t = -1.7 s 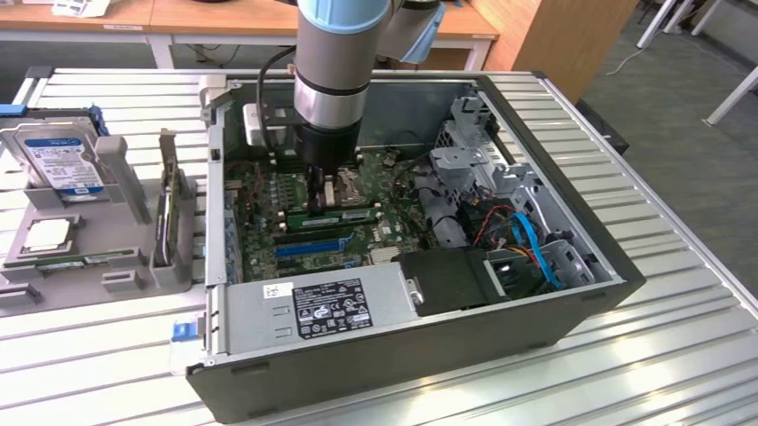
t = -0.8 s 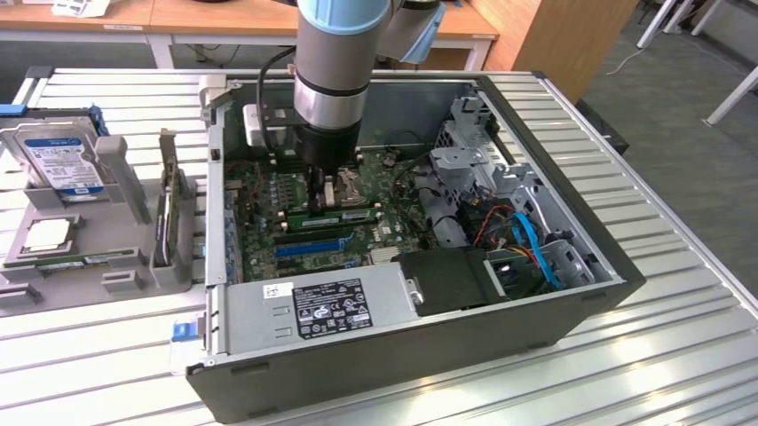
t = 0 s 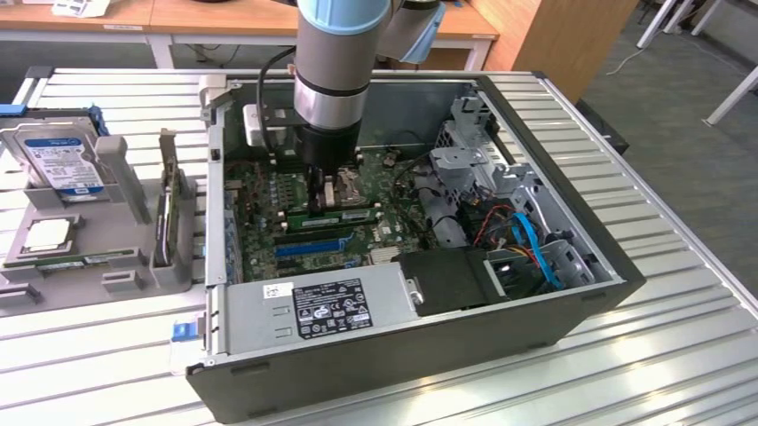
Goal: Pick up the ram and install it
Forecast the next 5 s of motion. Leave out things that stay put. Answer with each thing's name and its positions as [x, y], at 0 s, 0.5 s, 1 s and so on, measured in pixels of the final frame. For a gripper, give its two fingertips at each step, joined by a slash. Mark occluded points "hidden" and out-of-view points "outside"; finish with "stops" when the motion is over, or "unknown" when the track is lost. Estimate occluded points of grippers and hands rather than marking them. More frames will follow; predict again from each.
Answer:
black robot gripper: [316, 215]/[316, 211] [316, 215]/[316, 211] [316, 215]/[316, 211] [316, 215]/[316, 211] [316, 214]/[316, 210] [316, 212]/[316, 208] [316, 209]/[316, 204] [316, 204]/[316, 199] [316, 199]/[316, 194] [316, 193]/[316, 188] [317, 187]/[317, 182]

